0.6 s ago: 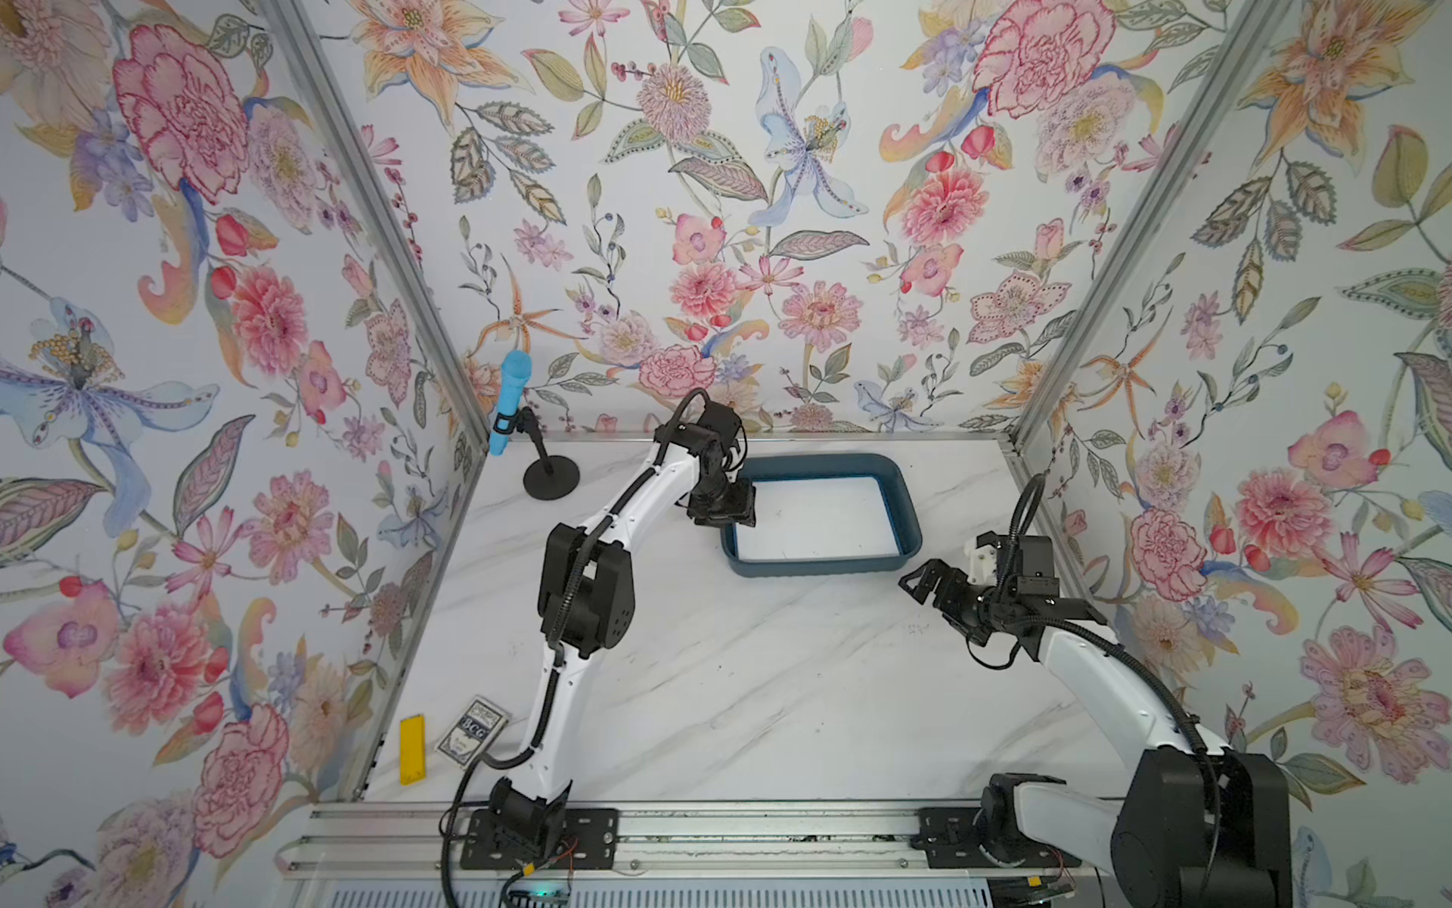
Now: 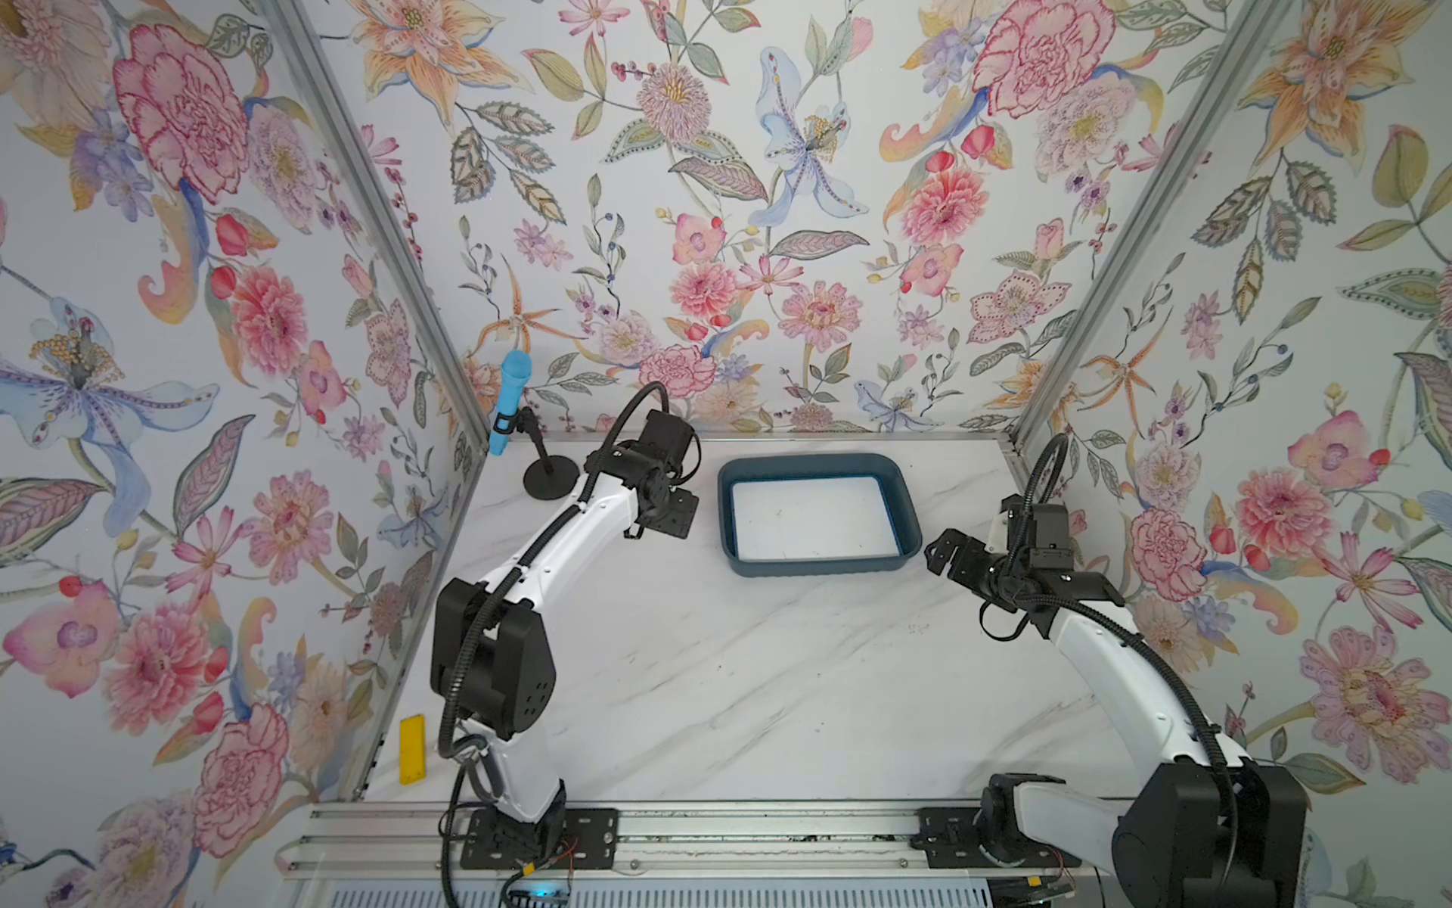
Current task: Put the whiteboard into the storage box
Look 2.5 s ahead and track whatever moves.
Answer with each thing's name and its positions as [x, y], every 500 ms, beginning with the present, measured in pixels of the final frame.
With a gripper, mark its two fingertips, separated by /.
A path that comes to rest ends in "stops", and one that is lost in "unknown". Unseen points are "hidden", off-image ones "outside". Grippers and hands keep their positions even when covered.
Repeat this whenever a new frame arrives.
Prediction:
robot's left gripper: [633, 507]/[677, 520] [512, 553]/[572, 551] [488, 592]/[547, 574] [497, 576]/[557, 561] [502, 591]/[563, 582] [505, 584]/[566, 576]
robot's right gripper: [928, 549]/[979, 575] [965, 545]/[1022, 572] [966, 563]/[1024, 584] [925, 557]/[984, 561] stops

